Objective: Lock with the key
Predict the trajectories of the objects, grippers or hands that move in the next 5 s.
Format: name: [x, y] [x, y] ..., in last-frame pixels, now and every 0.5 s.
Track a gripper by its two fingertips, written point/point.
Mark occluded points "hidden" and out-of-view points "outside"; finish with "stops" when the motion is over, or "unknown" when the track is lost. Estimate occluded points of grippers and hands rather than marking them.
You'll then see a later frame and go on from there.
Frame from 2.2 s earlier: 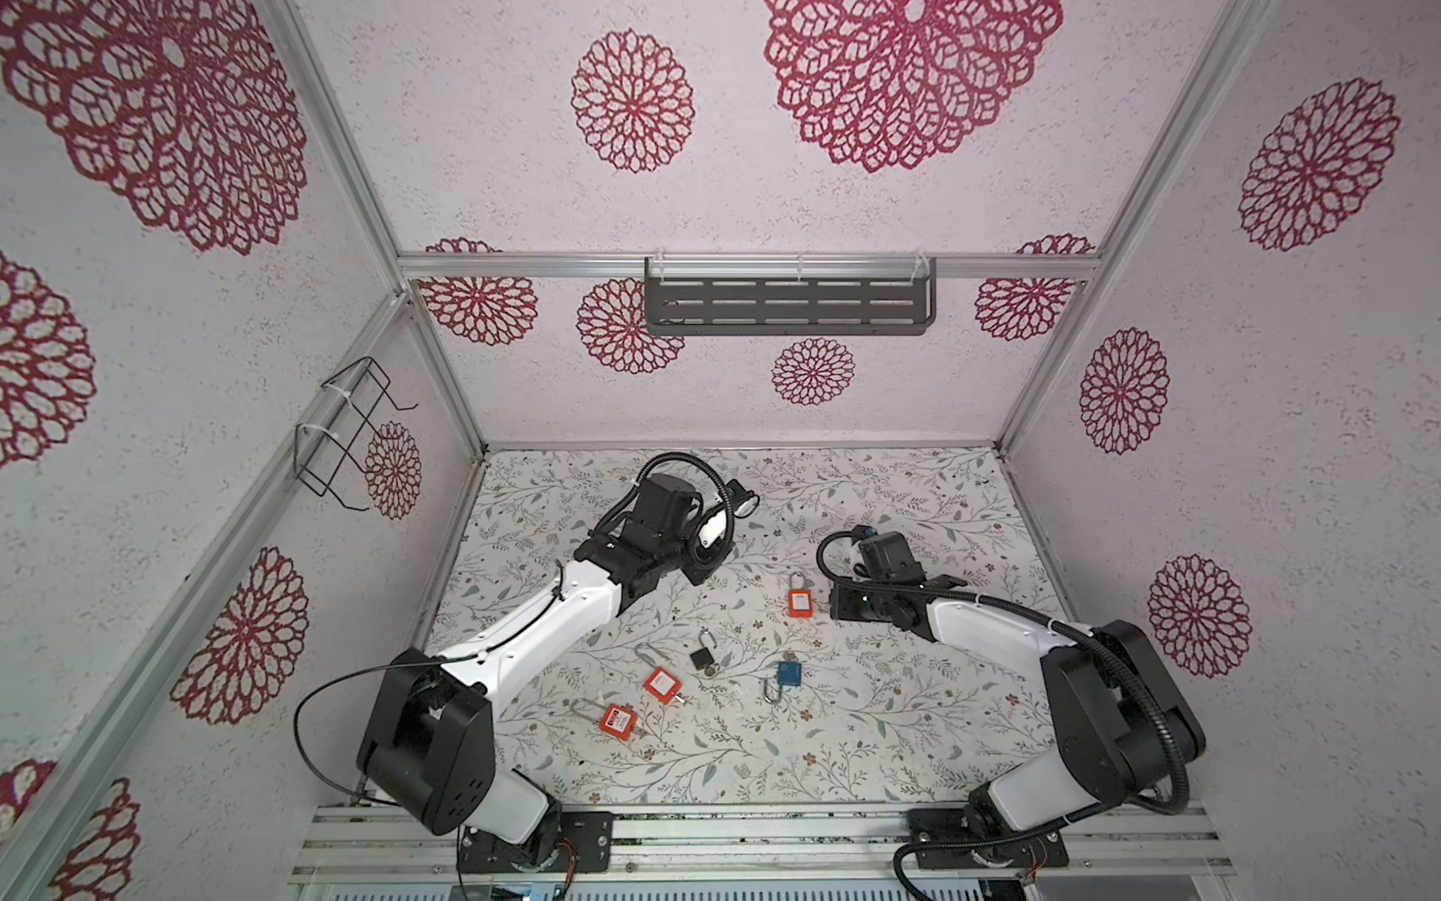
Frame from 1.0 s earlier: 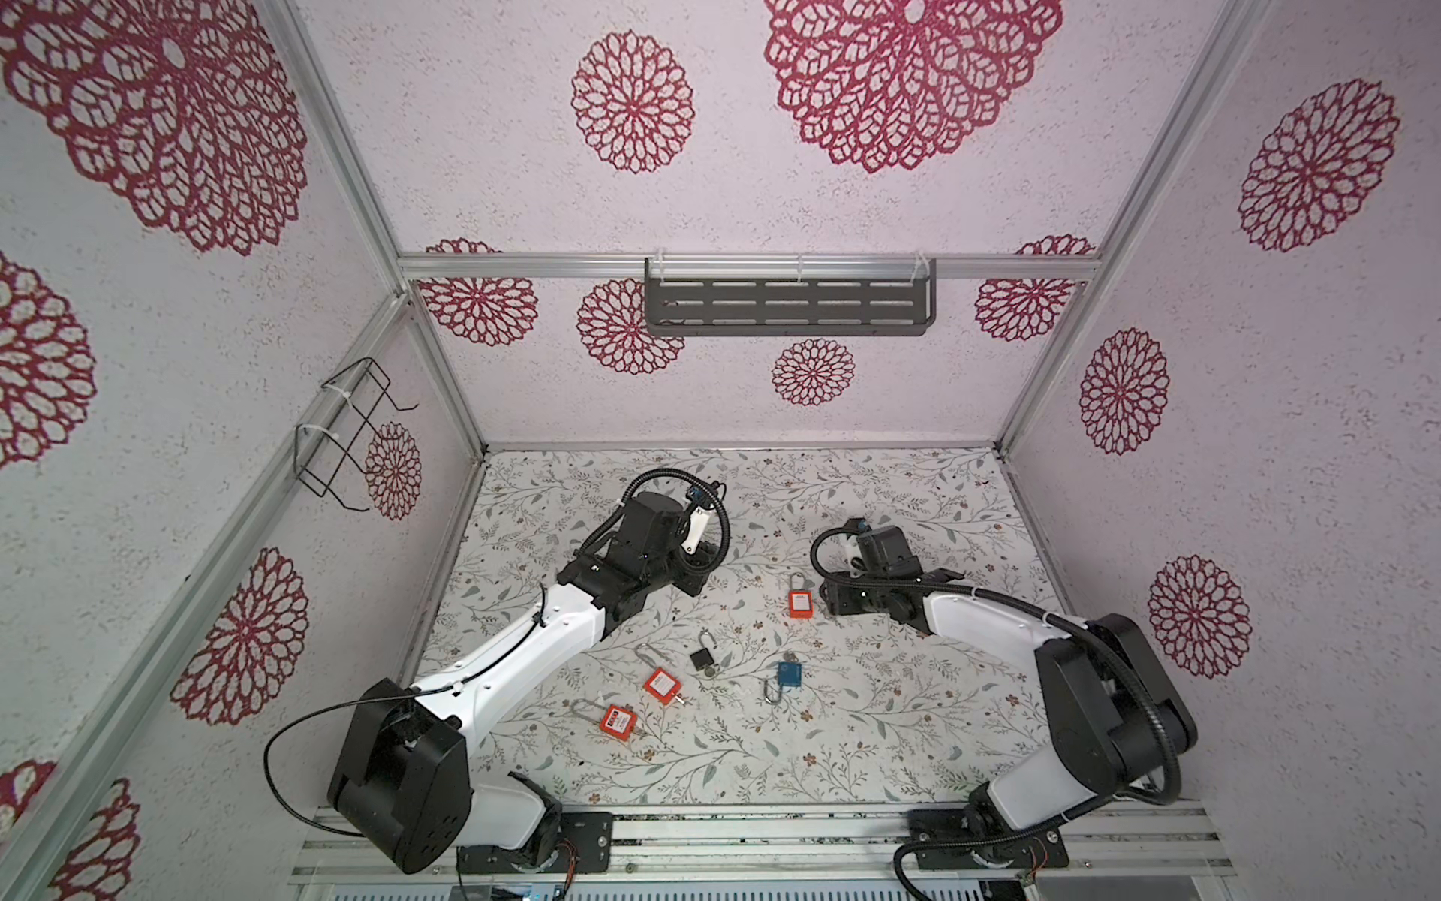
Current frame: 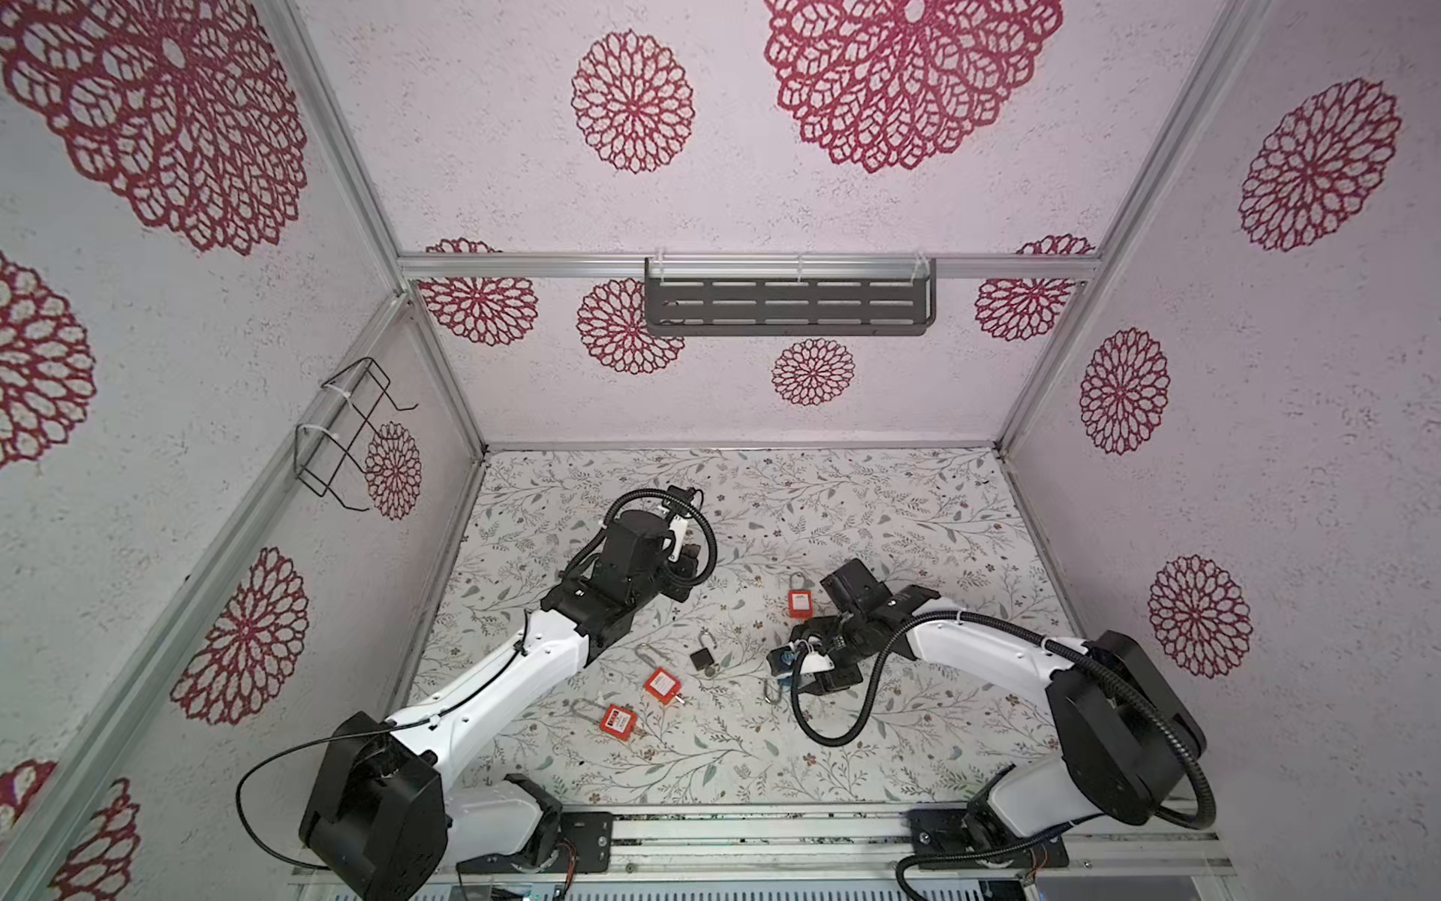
blue padlock: [786, 678] hidden hidden [786, 678] [786, 678] [786, 678] [783, 674] [782, 668] [786, 651] [790, 633] [793, 619]
robot's left gripper: [676, 540]/[696, 549] [672, 544]/[692, 552] [670, 549]/[690, 557] [669, 553]/[688, 562] [671, 554]/[691, 563] [672, 555]/[692, 564] [673, 555]/[693, 565] [677, 561]/[695, 572] [678, 574]/[692, 593] [723, 574]/[728, 598] [754, 607]/[752, 627]
robot's right gripper: [800, 692]/[787, 657] [791, 701]/[774, 667] [761, 674]/[752, 639] [761, 671]/[753, 639] [787, 685]/[778, 654] [788, 685]/[780, 654] [786, 684]/[778, 654] [786, 679]/[780, 658] [789, 655]/[784, 633] [800, 635]/[794, 612] [803, 635]/[796, 613]

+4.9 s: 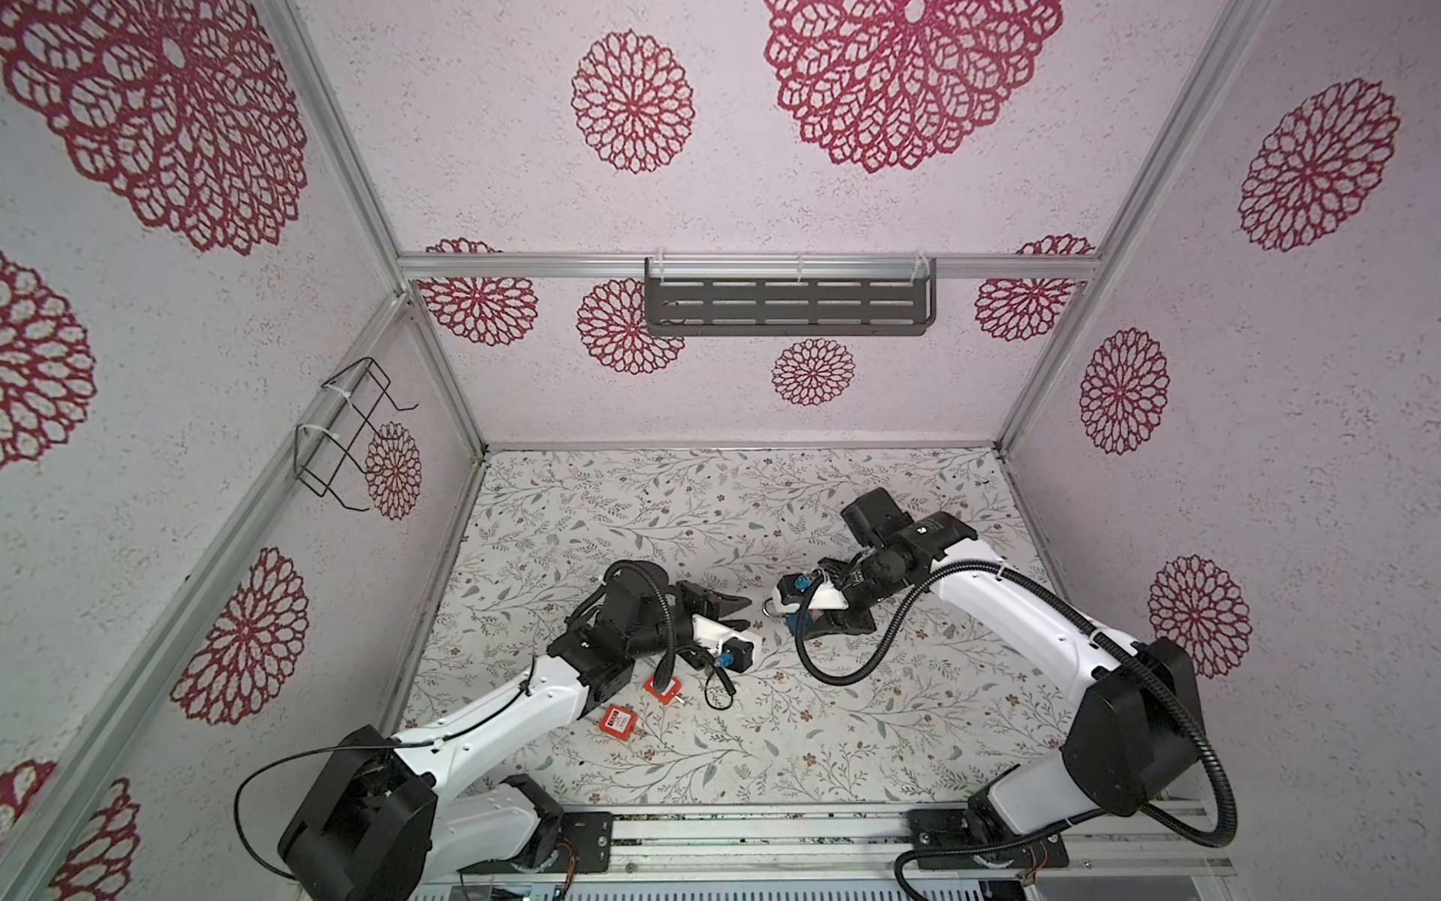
robot's left gripper: [749, 601]/[747, 622] [767, 603]/[765, 619] [766, 592]/[764, 616] [770, 596]/[766, 621] [773, 604]/[769, 619] stops

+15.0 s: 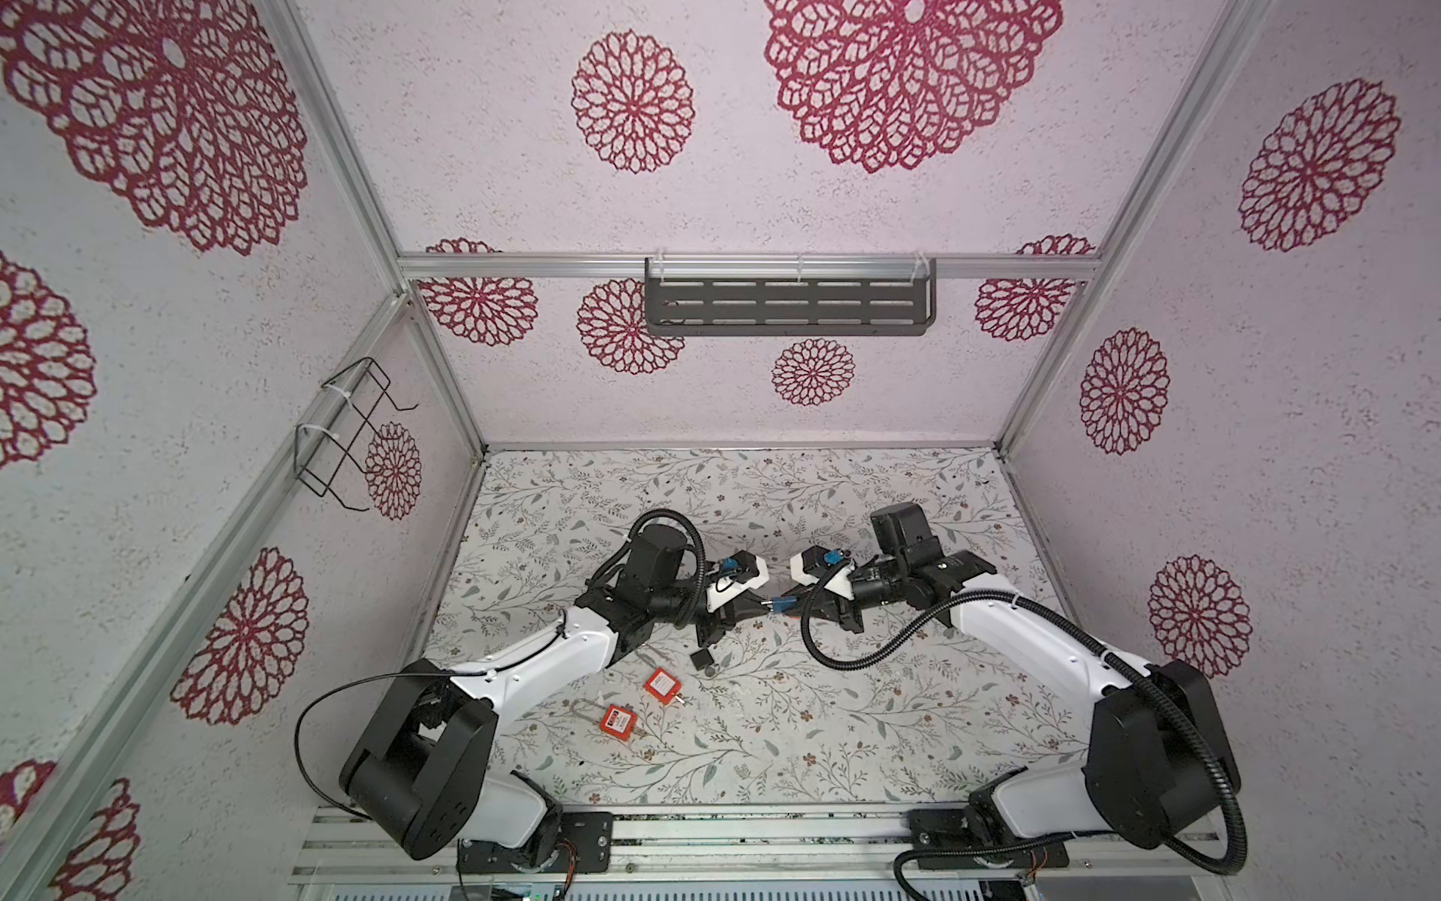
blue padlock: [777, 604] [770, 608] [770, 615] [770, 617] [770, 617] [769, 620] [764, 621] [755, 617] [760, 620] [767, 640] [779, 661]
small silver key: hidden [797, 610] [797, 617] [797, 617] [797, 617] [799, 620] [796, 624] [809, 621] [830, 602] [853, 607] [865, 616]
robot's left gripper: [769, 607]/[769, 611] [755, 607]/[755, 611] [754, 614]/[755, 617] [755, 615]/[755, 619] [755, 615]/[755, 619] [758, 617]/[758, 621] [747, 620]/[747, 624] [739, 615]/[739, 619] [746, 614]/[746, 617] [757, 632]/[755, 635] [769, 652]/[768, 655]
robot's right gripper: [781, 611]/[780, 602] [798, 625]/[798, 599] [803, 623]/[803, 601] [797, 619]/[797, 613] [797, 618]/[797, 617] [803, 619]/[803, 617] [802, 627]/[801, 626] [817, 624]/[817, 623] [839, 604]/[840, 604] [861, 609]/[862, 608] [873, 620]/[874, 619]

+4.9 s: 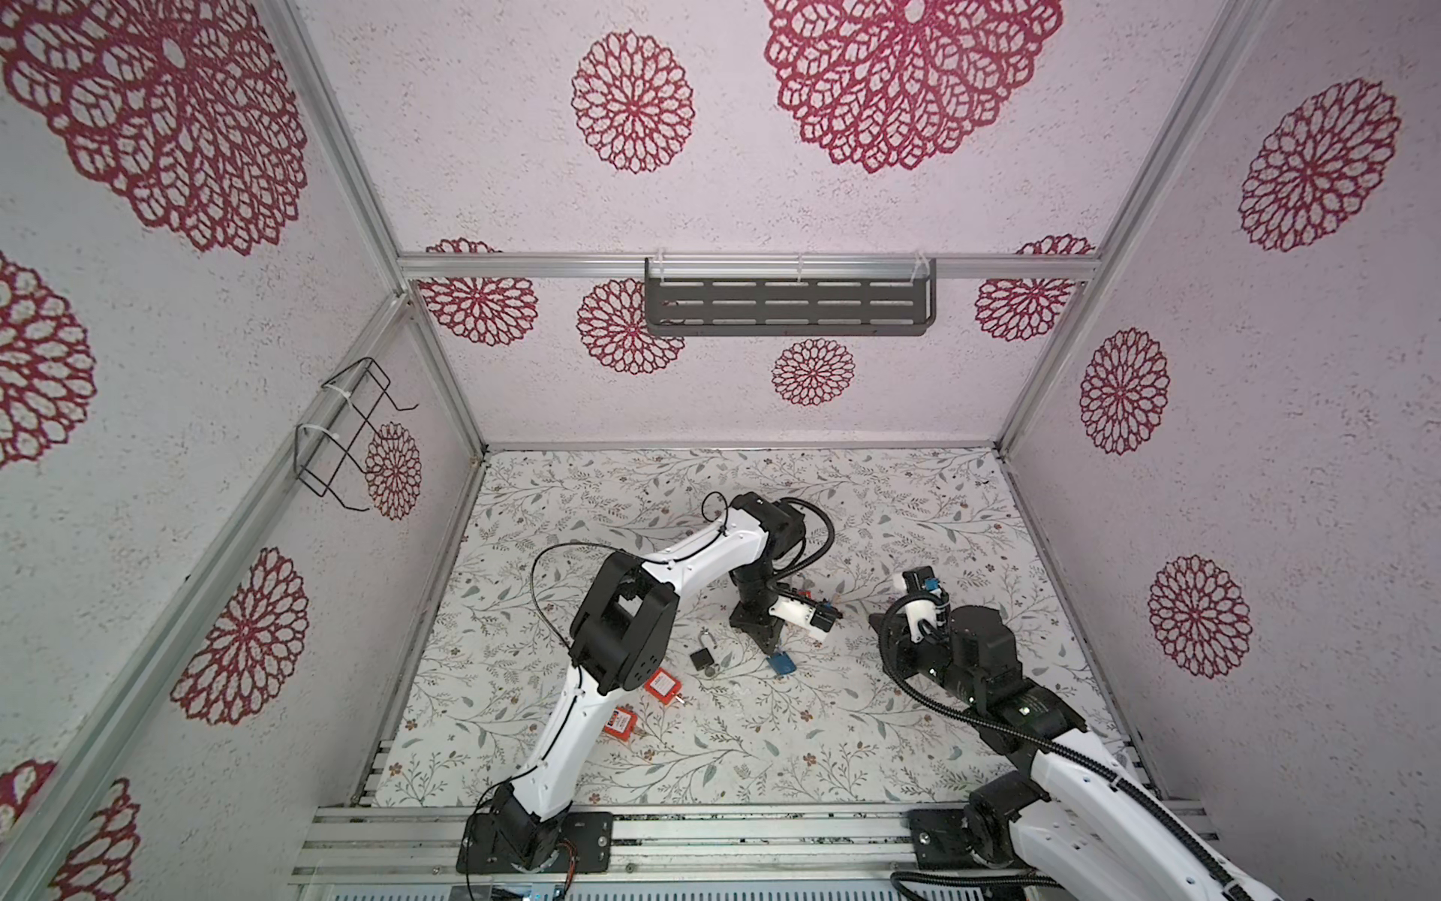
blue padlock: [779, 660] [784, 666] [796, 665] [803, 661] [809, 656] stops
small silver key: [865, 615] [867, 623] [869, 628] [870, 628] [871, 628] hidden hidden hidden hidden [840, 646] [840, 646]
robot's left gripper: [769, 650]/[768, 653] [778, 656]/[777, 659] [788, 655]/[786, 661] [801, 645]/[798, 656] [810, 633]/[808, 647] [810, 627]/[809, 643] [810, 599]/[809, 617] [713, 555]/[723, 571] [680, 560]/[696, 574] [659, 546]/[682, 560] [596, 546]/[634, 553]
robot's right gripper: [872, 619]/[873, 618] [874, 628]/[875, 628] [876, 633]/[878, 633] [875, 633]/[876, 633] [878, 632]/[879, 632] [879, 633]/[880, 632] [878, 637]/[879, 637] [856, 651]/[857, 651] [843, 648]/[844, 648] [837, 637]/[858, 634] [779, 607]/[806, 595]

